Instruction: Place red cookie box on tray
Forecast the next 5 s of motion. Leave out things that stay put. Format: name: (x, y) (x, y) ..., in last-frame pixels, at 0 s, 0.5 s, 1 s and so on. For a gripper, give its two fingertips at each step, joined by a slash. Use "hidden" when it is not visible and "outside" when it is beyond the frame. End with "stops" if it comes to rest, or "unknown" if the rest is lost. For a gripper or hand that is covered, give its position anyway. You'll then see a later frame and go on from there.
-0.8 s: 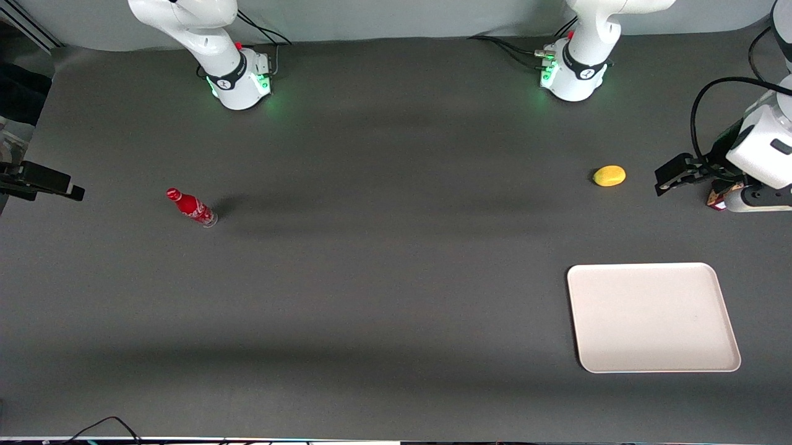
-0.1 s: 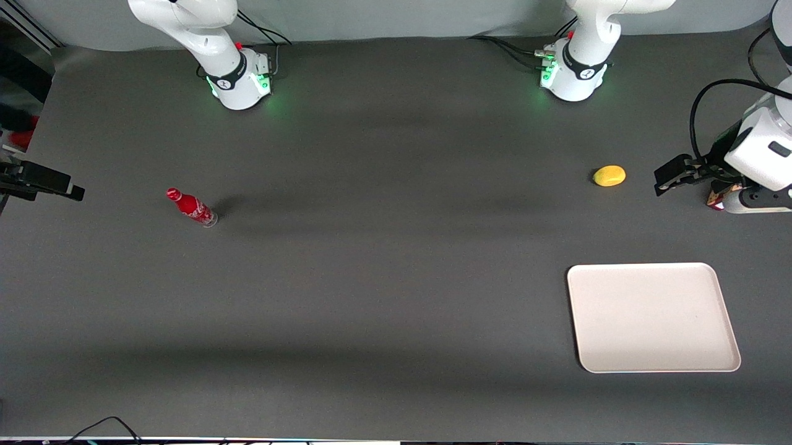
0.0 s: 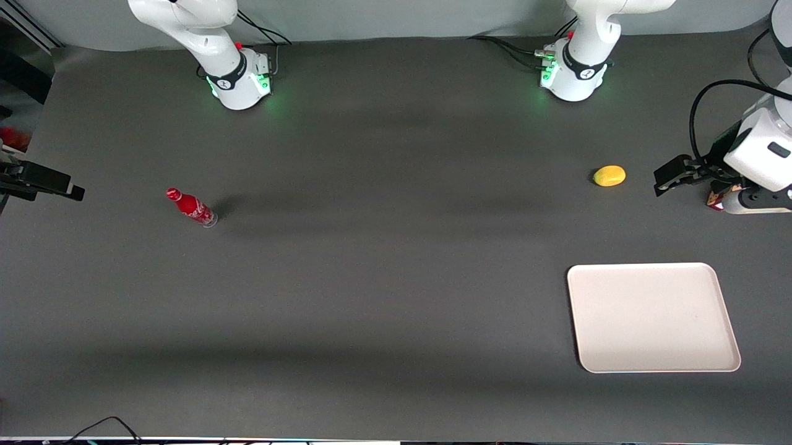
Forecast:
red cookie box: (736, 168) (736, 168) (736, 168) (736, 168) (736, 168) (736, 168) (736, 168) (736, 168) (736, 167) (760, 172) hidden
gripper: (659, 194)/(711, 192) (658, 194)/(709, 192) (664, 190)/(716, 189) (779, 166)/outside (786, 167)/outside (761, 168)/outside (726, 168)/(757, 182) (726, 161)/(755, 176) (726, 168)/(738, 174) (747, 177)/(749, 179) outside

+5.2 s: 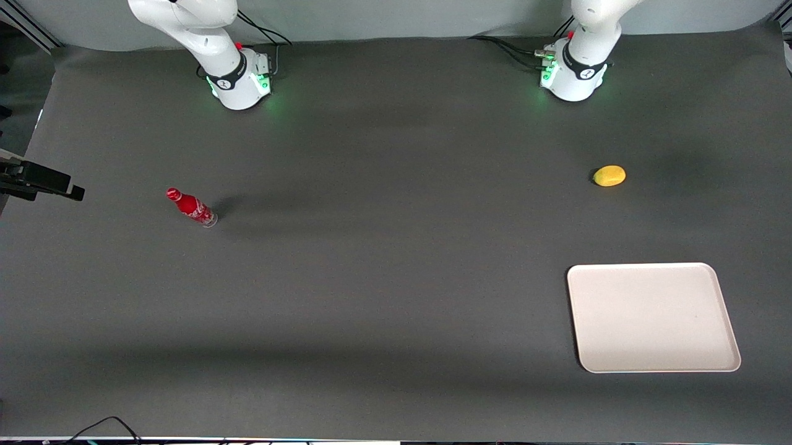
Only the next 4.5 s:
red cookie box: hidden hidden (759, 284) (732, 305) (717, 306) stops
gripper: outside outside (755, 287)/(758, 286) (723, 306)/(725, 306) (711, 307)/(714, 307) (708, 309)/(715, 309) (703, 311)/(737, 313) (737, 276)/(784, 282) (713, 227)/(763, 230) (679, 176)/(731, 178)

